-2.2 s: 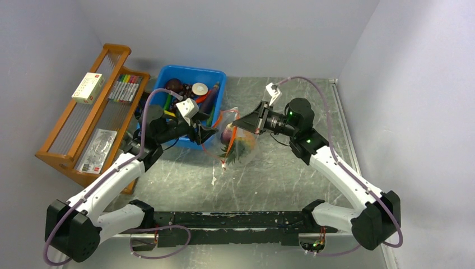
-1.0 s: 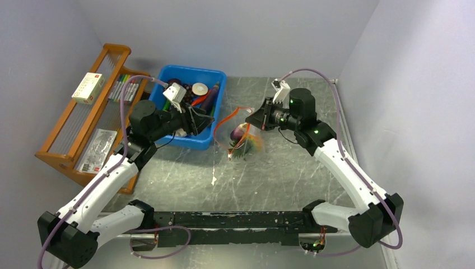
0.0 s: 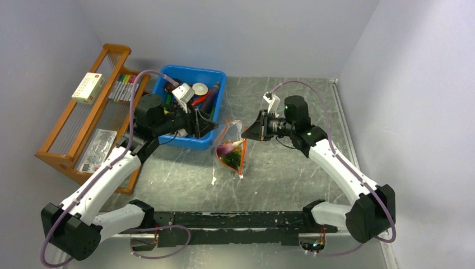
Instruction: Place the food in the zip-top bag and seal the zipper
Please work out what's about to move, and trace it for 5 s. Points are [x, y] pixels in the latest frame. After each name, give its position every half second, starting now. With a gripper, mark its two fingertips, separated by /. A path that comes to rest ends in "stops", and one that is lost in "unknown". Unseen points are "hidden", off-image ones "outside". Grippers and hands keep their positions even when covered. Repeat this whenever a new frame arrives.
clear zip-top bag with orange zipper: [232, 149] [237, 143] [240, 140] [239, 141] stops
green avocado: hidden hidden hidden [183, 112] [183, 112] [183, 112] [183, 112] [182, 112] [186, 110] [195, 109] [208, 111]
purple onion: [226, 149] [233, 143] [237, 141] [237, 142] [237, 142] [236, 142] [236, 141] [236, 142] stops
small toy pineapple: [234, 156] [243, 149] [248, 148] [247, 149] [247, 149] [245, 148] [246, 148] [246, 149] stops
robot's left gripper: [210, 117]/[218, 124] [218, 118]/[226, 127] [203, 110]/[216, 118] [180, 99]/[196, 104] [179, 104]/[192, 109] [176, 112]/[190, 118] [176, 112]/[189, 117] [177, 112]/[188, 116] [178, 109]/[188, 113] [185, 107]/[195, 110] [202, 115]/[208, 119]
robot's right gripper: [242, 135]/[242, 135] [242, 129]/[243, 129] [250, 124]/[250, 124] [249, 127]/[249, 127] [249, 126]/[250, 126] [248, 125]/[249, 125] [248, 125]/[249, 125] [248, 126]/[249, 126] stops

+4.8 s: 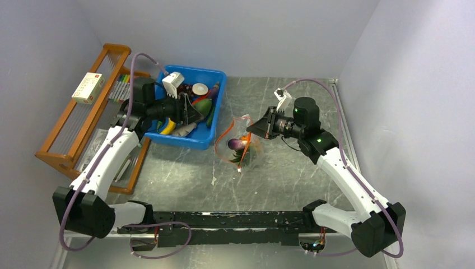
green avocado: [202, 108] [221, 120] [231, 128] [235, 130] [231, 139] [227, 145] [228, 146] stops
robot's left gripper: [195, 113]/[203, 116] [218, 125]/[223, 130] [224, 134]/[231, 138] [226, 132]/[234, 136] [226, 132]/[237, 138] [223, 128]/[234, 134] [205, 118]/[223, 127] [175, 106]/[190, 109] [170, 90]/[185, 96] [167, 78]/[180, 88] [167, 80]/[179, 89]

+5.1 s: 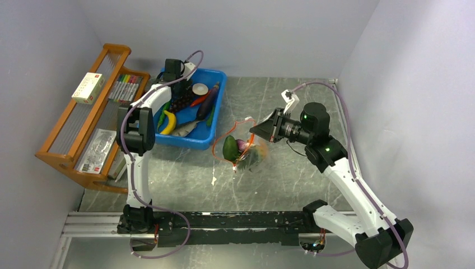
green avocado: [231, 149] [232, 152] [230, 150] [230, 149] [231, 149] [229, 146] [228, 142] [228, 138] [226, 144] [222, 144] [217, 142]
dark red apple: hidden hidden hidden hidden hidden [199, 105] [208, 123] [218, 142] [222, 136] [226, 133] [229, 130]
small toy pineapple: [252, 153] [253, 155] [251, 154] [252, 153] [252, 153] [250, 152] [249, 151] [248, 150] [248, 150] [242, 146] [239, 154]
robot's left gripper: [168, 82]/[179, 91] [168, 83]/[180, 92] [167, 84]/[178, 92] [166, 83]/[179, 89] [175, 84]/[188, 89] [191, 117]/[199, 124] [194, 135]/[199, 142] [210, 144]/[214, 152] [214, 140]/[221, 146] [217, 135]/[226, 139] [223, 131]/[233, 136]
robot's right gripper: [251, 129]/[251, 129] [251, 131]/[251, 131] [250, 129]/[250, 129] [250, 129]/[250, 129] [250, 129]/[250, 129] [249, 127]/[249, 127] [245, 125]/[245, 125] [243, 122]/[244, 122] [241, 124]/[241, 124] [239, 122]/[239, 122] [232, 128]/[232, 128]

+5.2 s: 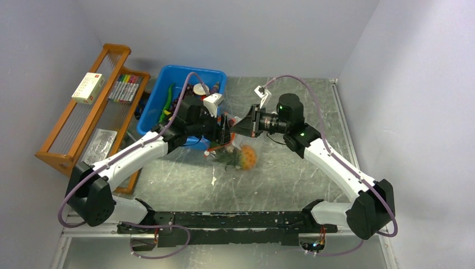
green avocado: [215, 141] [215, 143] [215, 147] [219, 146] [221, 146] [223, 149] stops
dark red apple: [229, 129] [226, 132] [231, 131] [235, 130] [238, 129] stops
small toy pineapple: [238, 158] [237, 155] [237, 155] [241, 153] [244, 152] [245, 154] stops
robot's left gripper: [225, 132]/[235, 137] [223, 133]/[236, 140] [220, 131]/[234, 138] [211, 118]/[226, 125] [183, 101]/[195, 104] [174, 90]/[185, 88] [192, 95]/[196, 90] [197, 95]/[200, 89] [199, 94]/[202, 86] [199, 93]/[205, 81] [201, 93]/[208, 80]
robot's right gripper: [230, 129]/[230, 129] [231, 129]/[231, 129] [232, 128]/[232, 128] [237, 124]/[237, 124] [241, 121]/[241, 121] [242, 125]/[242, 125] stops

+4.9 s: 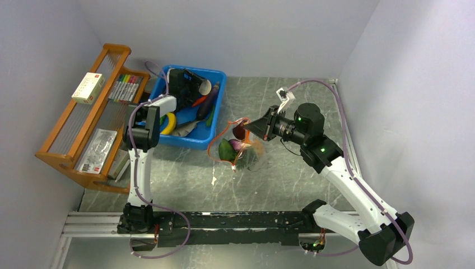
white and brown mushroom: [204, 87] [205, 87] [203, 88] [198, 86] [195, 95] [200, 112] [214, 126] [227, 139] [233, 138] hidden hidden
robot's left gripper: [201, 93]/[207, 80] [203, 92]/[209, 80] [201, 92]/[208, 82] [193, 87]/[202, 79] [190, 96]/[200, 91] [194, 109]/[204, 110] [211, 121]/[219, 126] [224, 134]/[233, 140] [225, 134]/[238, 139] [229, 134]/[242, 140] [228, 135]/[243, 142]

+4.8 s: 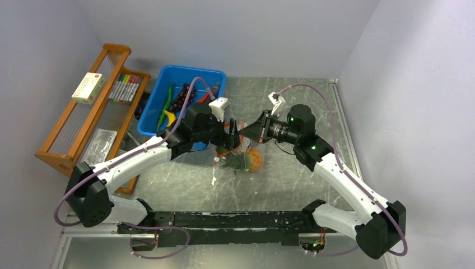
green avocado: [223, 147] [223, 150] [224, 152] [225, 155] [227, 156] [229, 155] stops
small toy pineapple: [244, 161] [245, 160] [246, 160] [247, 160] [249, 161] [252, 159] stops
robot's left gripper: [228, 135]/[244, 142] [227, 134]/[242, 141] [225, 132]/[240, 138] [203, 116]/[223, 122] [172, 95]/[188, 95] [167, 88]/[187, 92] [173, 90]/[191, 96] [176, 96]/[193, 102] [177, 100]/[192, 104] [179, 100]/[190, 103] [174, 90]/[190, 94]
robot's right gripper: [239, 131]/[239, 131] [240, 131]/[240, 130] [240, 133]/[241, 133] [243, 133]/[243, 133] [245, 134]/[246, 133] [246, 130]/[246, 130] [249, 128]/[249, 128] stops

